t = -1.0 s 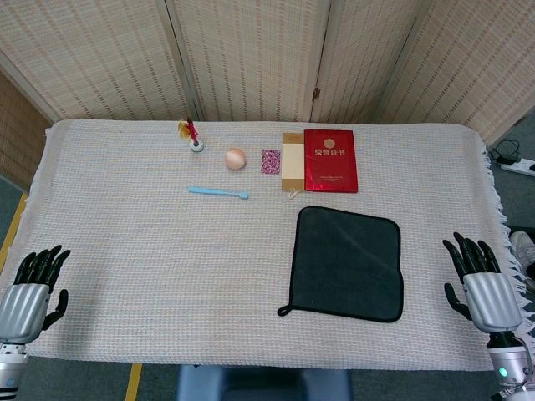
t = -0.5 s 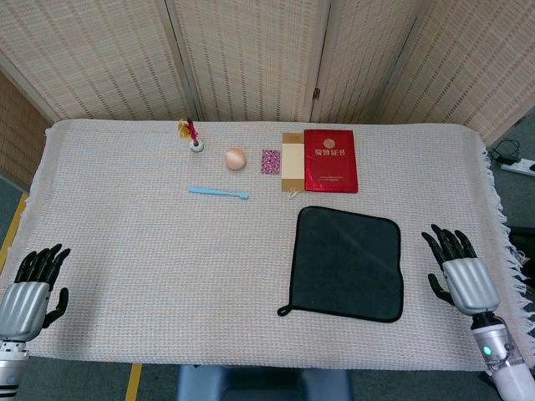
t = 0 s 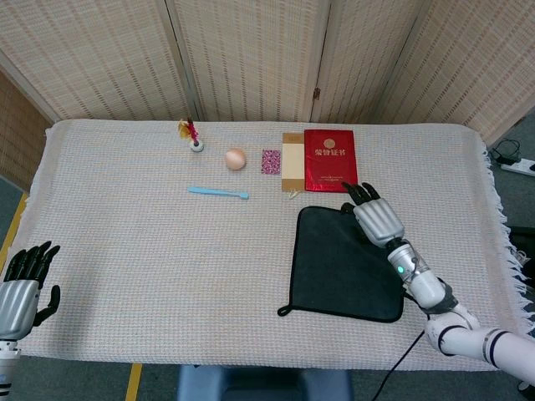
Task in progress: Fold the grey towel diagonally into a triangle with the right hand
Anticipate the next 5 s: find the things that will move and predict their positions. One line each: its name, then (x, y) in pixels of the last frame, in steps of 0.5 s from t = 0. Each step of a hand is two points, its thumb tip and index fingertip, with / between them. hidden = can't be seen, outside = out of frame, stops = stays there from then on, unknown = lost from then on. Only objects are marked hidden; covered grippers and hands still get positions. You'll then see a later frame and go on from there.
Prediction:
grey towel with yellow underside: (347, 264) (347, 264) (347, 264) (347, 264) (347, 264) (347, 264) (347, 266) (357, 277) (362, 282) stops
left robot hand: (56, 287)/(59, 247) (48, 284)/(48, 244) (44, 281)/(44, 242) (42, 280)/(41, 240) (42, 279)/(41, 239) (43, 280)/(42, 240) (44, 281)/(44, 241) (54, 283)/(56, 244) (56, 286)/(59, 246) stops
right robot hand: (343, 209)/(344, 184) (303, 205)/(303, 183) (296, 202)/(294, 180) (295, 203)/(294, 181) (300, 206)/(296, 180) (299, 205)/(295, 177) (308, 217)/(300, 187) (361, 270)/(349, 239) (377, 302)/(362, 270) (389, 307)/(374, 276) (388, 308)/(376, 277)

